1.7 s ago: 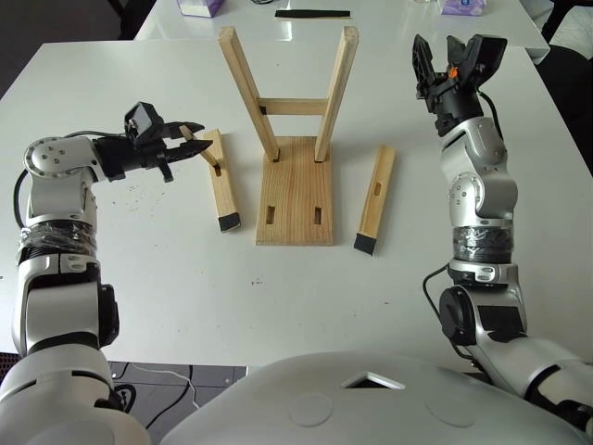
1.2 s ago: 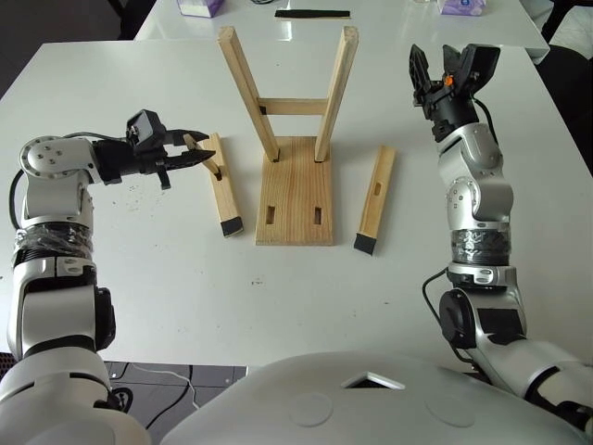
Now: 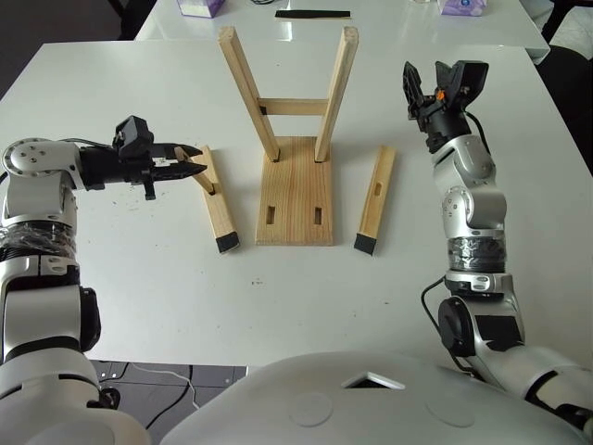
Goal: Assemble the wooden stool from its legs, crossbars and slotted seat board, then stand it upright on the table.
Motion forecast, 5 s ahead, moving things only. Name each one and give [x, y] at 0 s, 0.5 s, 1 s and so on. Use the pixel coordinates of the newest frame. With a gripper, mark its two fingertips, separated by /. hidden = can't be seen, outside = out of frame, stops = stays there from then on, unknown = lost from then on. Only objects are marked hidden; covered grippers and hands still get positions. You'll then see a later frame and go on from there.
wooden leg with crossbar: [211, 195] [213, 191] [215, 187] [216, 184] [215, 184] [215, 184] [213, 182] [213, 182] [213, 182] [211, 181] [213, 174]
left gripper: [203, 152]/[208, 167] [177, 124]/[192, 133] [151, 96]/[175, 100] [132, 70]/[160, 66] [125, 52]/[146, 37] [121, 58]/[142, 44] [123, 95]/[148, 87] [89, 144]/[115, 136] [201, 182]/[230, 179] [206, 190]/[231, 189] [211, 190]/[232, 189]
right gripper: [407, 61]/[436, 61] [406, 69]/[436, 70] [406, 78]/[436, 78] [399, 85]/[429, 84] [385, 89]/[415, 86] [382, 91]/[412, 88] [381, 96]/[409, 93] [385, 105]/[413, 102] [386, 110]/[414, 107] [384, 115]/[412, 112] [380, 115]/[408, 112]

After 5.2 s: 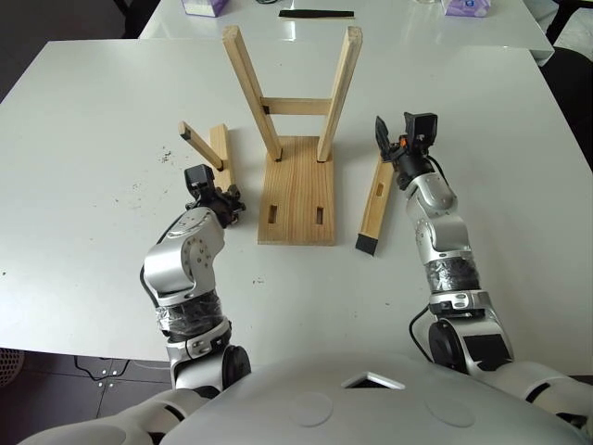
wooden leg with crossbar: [216, 169] [132, 23] [215, 21] [297, 19] [318, 38] [317, 54] [326, 53] [351, 84] [340, 156] [339, 161] [337, 164]
left gripper: [214, 186]/[233, 184] [151, 57]/[171, 47] [213, 51]/[235, 63] [276, 45]/[299, 78] [296, 64]/[317, 104] [301, 86]/[320, 129] [305, 84]/[315, 120] [205, 106]/[226, 117] [142, 115]/[157, 104] [144, 116]/[160, 106] [150, 117]/[166, 106]
right gripper: [377, 115]/[406, 112] [391, 52]/[419, 57] [387, 28]/[415, 31] [383, 5]/[411, 5] [365, 0]/[390, 0] [350, 0]/[369, 0] [351, 14]/[366, 0] [336, 89]/[344, 57] [328, 161]/[332, 133] [328, 168]/[330, 141] [326, 170]/[328, 143]

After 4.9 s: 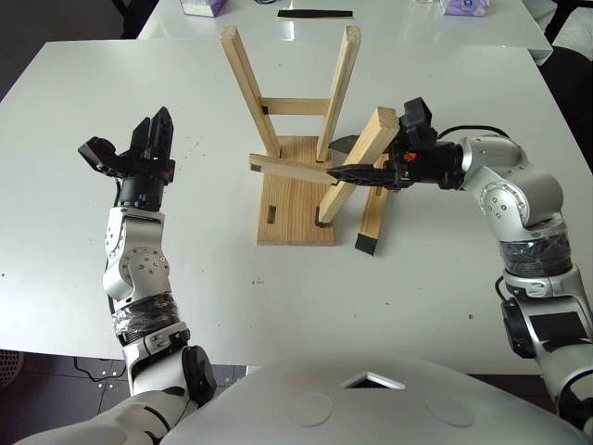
slotted wooden seat board with attached leg pair: [294, 150] [296, 146] [297, 139] [297, 133] stops
wooden leg with crossbar: [337, 166] [338, 159] [329, 160] [322, 161] stops
slotted wooden leg with black tip: [376, 199] [376, 199] [376, 199] [376, 199] [376, 199] [376, 199] [378, 197] [380, 195] [381, 189] [377, 189] [376, 181]
left gripper: [148, 117]/[164, 106] [155, 117]/[171, 108] [163, 122]/[180, 113] [159, 133]/[174, 122] [100, 161]/[114, 143] [41, 190]/[54, 164] [46, 200]/[60, 174] [51, 210]/[65, 183] [56, 206]/[70, 180] [57, 202]/[71, 176] [52, 196]/[66, 170]
right gripper: [326, 172]/[328, 145] [327, 162]/[330, 138] [323, 176]/[328, 150] [322, 189]/[332, 163] [336, 200]/[359, 179] [349, 210]/[385, 194] [359, 208]/[393, 192] [369, 205]/[401, 190] [367, 205]/[400, 191] [366, 204]/[392, 191] [370, 193]/[391, 184]

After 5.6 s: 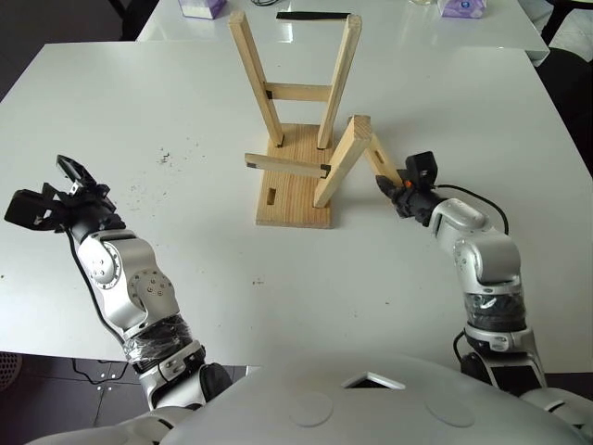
slotted wooden leg with black tip: [381, 163] [428, 55] [443, 9] [409, 31] [365, 65] [349, 78] [336, 77] [328, 75] [294, 67] [179, 95] [159, 115]
left gripper: [44, 183]/[58, 155] [62, 36]/[80, 30] [180, 0]/[215, 0] [251, 0]/[286, 0] [303, 0]/[335, 0] [320, 0]/[350, 0] [315, 0]/[346, 0] [304, 0]/[332, 2] [264, 10]/[293, 13] [181, 60]/[204, 76] [174, 89]/[193, 112]
right gripper: [376, 176]/[397, 170] [425, 34]/[444, 34] [434, 0]/[454, 0] [407, 41]/[423, 28] [373, 91]/[385, 64] [364, 113]/[373, 81] [360, 117]/[369, 84] [362, 111]/[367, 78] [383, 70]/[382, 41] [424, 20]/[443, 12] [432, 0]/[459, 0]

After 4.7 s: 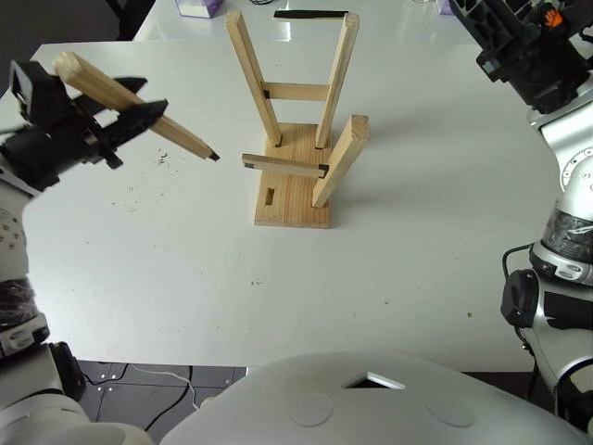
slotted wooden seat board with attached leg pair: [297, 133] [300, 133] [302, 132] [303, 132] [303, 132] [304, 131] [299, 134] [288, 141] [294, 145] stops
wooden leg with crossbar: [322, 161] [336, 157] [351, 152] [354, 151] [354, 151] [356, 150] [353, 152] [345, 158] [351, 164] [354, 162] [358, 155]
slotted wooden leg with black tip: [132, 107] [176, 121] [220, 135] [238, 151] [237, 160] [242, 158] [245, 163] [241, 173] [247, 179] [254, 180] [261, 175]
left gripper: [147, 80]/[169, 102] [192, 96]/[209, 119] [237, 112]/[250, 137] [256, 130]/[266, 154] [257, 140]/[264, 166] [262, 138]/[270, 165] [265, 144]/[274, 170] [262, 156]/[272, 183] [271, 161]/[277, 189] [274, 162]/[283, 188] [282, 156]/[292, 181]
right gripper: [440, 0]/[468, 0] [426, 0]/[454, 0] [412, 0]/[439, 0] [407, 9]/[431, 0] [408, 14]/[432, 2] [406, 19]/[431, 5] [403, 22]/[428, 6] [402, 22]/[427, 4] [400, 0]/[412, 0] [305, 32]/[315, 22] [289, 129]/[293, 124]

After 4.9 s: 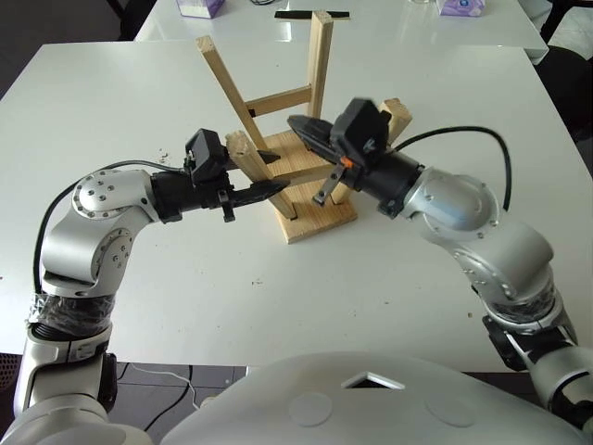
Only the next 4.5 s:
slotted wooden seat board with attached leg pair: [293, 142] [296, 140] [300, 137] [300, 135] [300, 133] [303, 133] [303, 133] [308, 132] [315, 132] [310, 136]
wooden leg with crossbar: [357, 156] [361, 152] [364, 152] [352, 155] [340, 158] [341, 159] [341, 159] [350, 155] [359, 152] [348, 161]
slotted wooden leg with black tip: [260, 175] [266, 173] [272, 170] [261, 164] [250, 158] [251, 156] [251, 156] [261, 158] [269, 159] [258, 160]
left gripper: [281, 157]/[291, 182] [286, 154]/[296, 179] [293, 153]/[299, 180] [268, 147]/[279, 178] [244, 140]/[258, 176] [196, 137]/[211, 144] [215, 139]/[228, 136] [228, 143]/[235, 139] [250, 155]/[258, 153] [240, 161]/[249, 159]
right gripper: [287, 121]/[292, 116] [294, 163]/[298, 159] [459, 0]/[468, 0] [423, 49]/[430, 46] [387, 98]/[392, 93] [410, 125]/[415, 121] [388, 119]/[394, 116] [392, 124]/[398, 121] [400, 119]/[406, 116] [383, 148]/[389, 145]

